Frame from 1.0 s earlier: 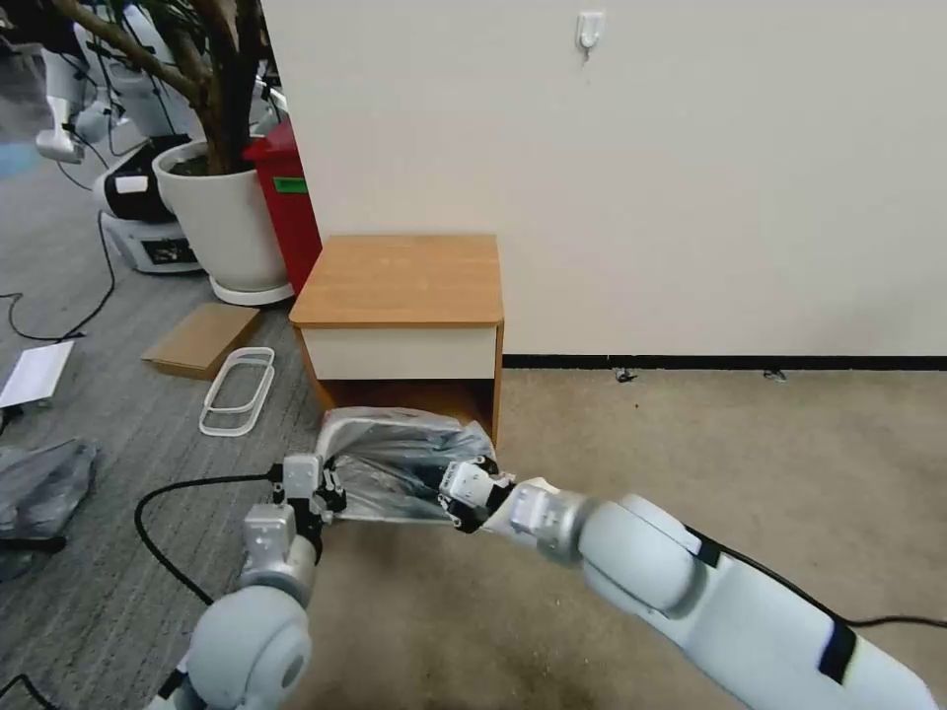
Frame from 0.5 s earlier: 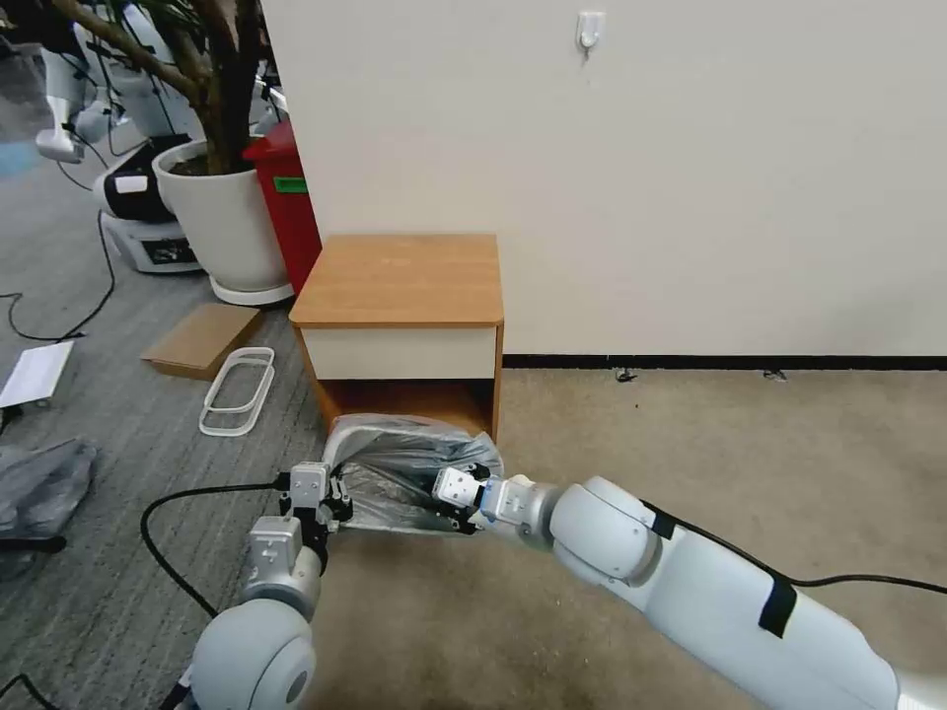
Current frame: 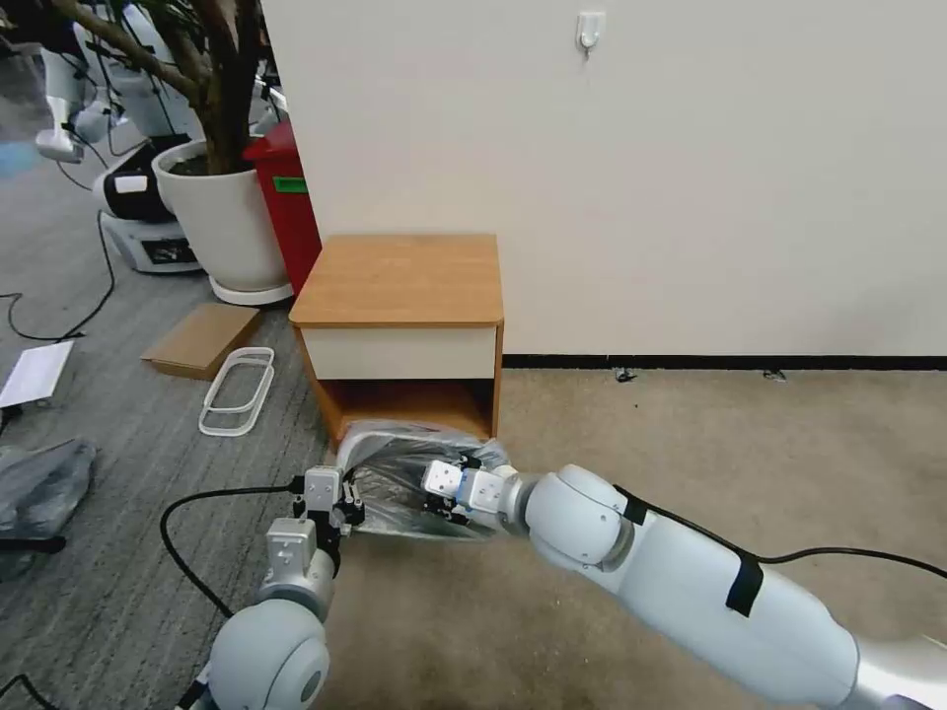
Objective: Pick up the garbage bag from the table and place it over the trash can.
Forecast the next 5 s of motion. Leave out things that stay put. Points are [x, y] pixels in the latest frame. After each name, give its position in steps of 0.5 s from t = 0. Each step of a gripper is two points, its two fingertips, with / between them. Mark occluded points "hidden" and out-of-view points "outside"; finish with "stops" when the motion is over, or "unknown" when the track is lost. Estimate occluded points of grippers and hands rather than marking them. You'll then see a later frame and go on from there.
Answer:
gray garbage bag: [423, 481] [432, 483] [441, 485] [448, 487] [452, 489] [454, 493] [453, 492] [449, 487] [455, 480] [468, 475] [480, 513]
pale green trash can: [423, 482] [432, 484] [441, 487] [448, 489] [452, 491] [454, 495] [453, 494] [449, 488] [455, 483] [468, 479] [480, 525]
robot's left gripper: [349, 462]/[351, 462] [359, 461]/[361, 461] [370, 463]/[372, 463] [375, 461]/[377, 461] [379, 463]/[380, 463] [381, 466]/[382, 466] [380, 465]/[382, 465] [374, 463]/[376, 463] [373, 462]/[374, 461] [398, 482]/[399, 481] [407, 520]/[408, 519]
robot's right gripper: [425, 480]/[425, 480] [428, 480]/[428, 480] [434, 483]/[434, 484] [442, 487]/[442, 487] [442, 488]/[442, 489] [447, 493]/[447, 493] [447, 493]/[447, 493] [441, 487]/[441, 487] [437, 472]/[437, 472] [545, 332]/[545, 332] [633, 323]/[601, 328]

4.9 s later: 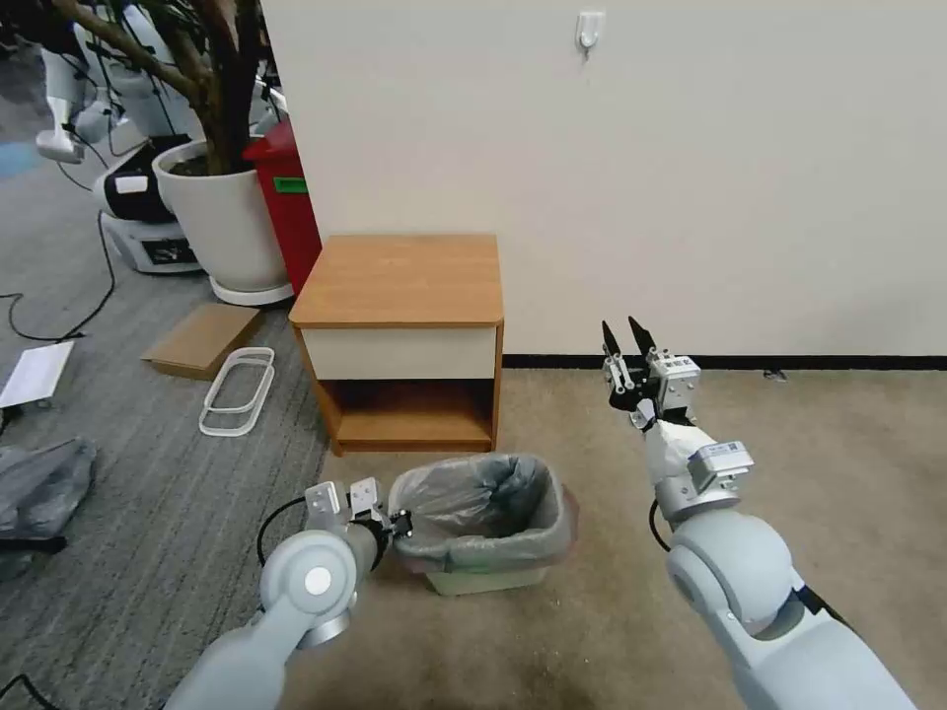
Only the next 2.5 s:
robot's left gripper: [408, 516]/[409, 516] [390, 532]/[405, 527] [374, 523]/[419, 504] [260, 424]/[333, 423] [227, 464]/[302, 461] [243, 479]/[314, 476]
robot's right gripper: [632, 322]/[607, 326] [639, 328]/[584, 337] [641, 330]/[584, 339] [724, 354]/[640, 361] [690, 428]/[618, 438] [683, 452]/[614, 462]

